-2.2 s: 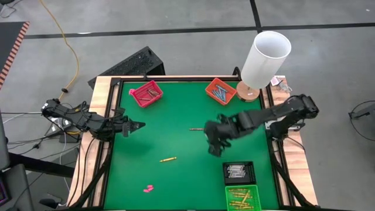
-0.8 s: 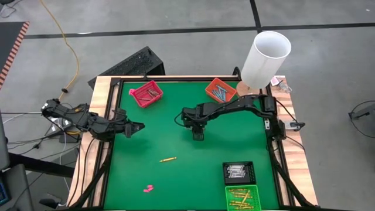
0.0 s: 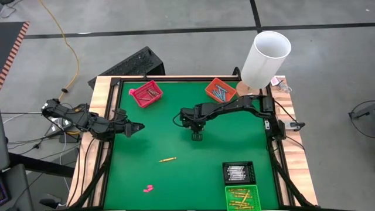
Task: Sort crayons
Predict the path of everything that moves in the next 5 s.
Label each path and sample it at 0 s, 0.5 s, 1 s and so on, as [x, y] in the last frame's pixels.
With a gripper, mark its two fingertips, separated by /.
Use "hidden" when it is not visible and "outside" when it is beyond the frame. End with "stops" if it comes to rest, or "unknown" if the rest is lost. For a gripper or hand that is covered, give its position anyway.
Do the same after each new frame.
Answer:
robot's right gripper: [194, 130]/[194, 130] [178, 121]/[178, 121] [156, 98]/[156, 98] [146, 93]/[146, 93] [147, 86]/[147, 86] [152, 85]/[152, 85] [152, 86]/[154, 84] [151, 89]/[152, 88] [162, 127]/[162, 125] [163, 158]/[163, 155] [163, 160]/[163, 158]

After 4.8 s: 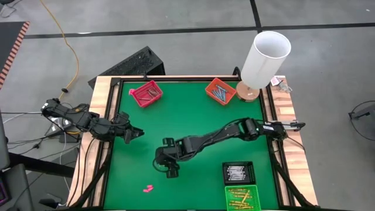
robot's right gripper: [163, 163]/[162, 160] [165, 163]/[165, 159] [167, 162]/[166, 155] [170, 163]/[170, 157] [172, 159]/[172, 159] [171, 158]/[171, 158] [183, 162]/[183, 162] [207, 187]/[207, 187] [230, 204]/[230, 203] [247, 204]/[247, 204] [247, 200]/[247, 200]

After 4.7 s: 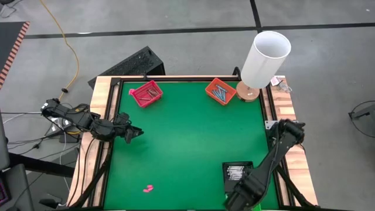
robot's left gripper: [142, 130]/[143, 132] [141, 128]/[143, 130] [141, 127]/[143, 129] [141, 127]/[143, 128] [141, 127]/[143, 128] [141, 134]/[142, 136] [143, 136]/[143, 138] [132, 116]/[130, 120] [130, 125]/[126, 130] [128, 129]/[123, 135] [132, 131]/[129, 136]
robot's right gripper: [248, 198]/[248, 198] [245, 201]/[245, 201] [244, 198]/[244, 196] [240, 201]/[241, 195] [226, 180]/[228, 175] [218, 153]/[219, 149] [213, 143]/[210, 138] [230, 123]/[227, 118] [243, 121]/[240, 116] [245, 120]/[243, 115] [237, 126]/[235, 122]

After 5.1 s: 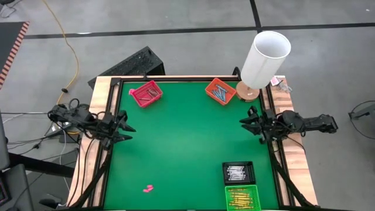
robot's left gripper: [134, 132]/[131, 137] [143, 139]/[140, 144] [145, 137]/[142, 142] [144, 138]/[142, 144] [146, 134]/[144, 140] [147, 132]/[145, 137] stops

